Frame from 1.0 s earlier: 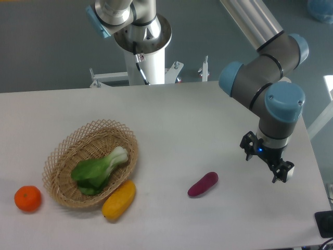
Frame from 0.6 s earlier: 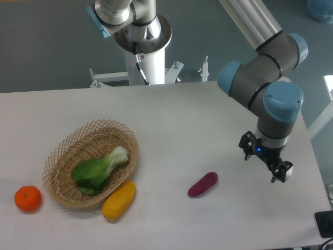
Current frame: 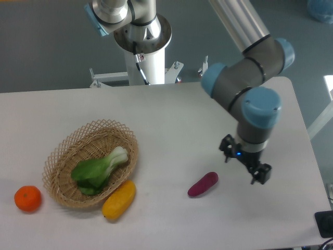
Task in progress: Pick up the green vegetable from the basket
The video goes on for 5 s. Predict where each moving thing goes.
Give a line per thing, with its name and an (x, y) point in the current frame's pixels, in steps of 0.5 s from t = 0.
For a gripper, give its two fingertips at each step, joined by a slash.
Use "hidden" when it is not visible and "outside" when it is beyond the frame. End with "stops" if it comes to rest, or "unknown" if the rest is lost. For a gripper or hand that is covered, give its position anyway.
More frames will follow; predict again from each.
green bok choy: (98, 171) (98, 171) (98, 171) (98, 171) (98, 171) (97, 171) (95, 172) (95, 172) (104, 181) (135, 188) (182, 185)
gripper: (256, 180)/(232, 161) (204, 179)/(181, 160) (139, 171)/(117, 152) (120, 165)/(100, 147) (117, 168)/(98, 151) (118, 169)/(100, 152) (113, 164)/(106, 158) (109, 163)/(103, 158) (120, 171)/(113, 166) (149, 176)/(140, 171) (198, 172)/(189, 167)

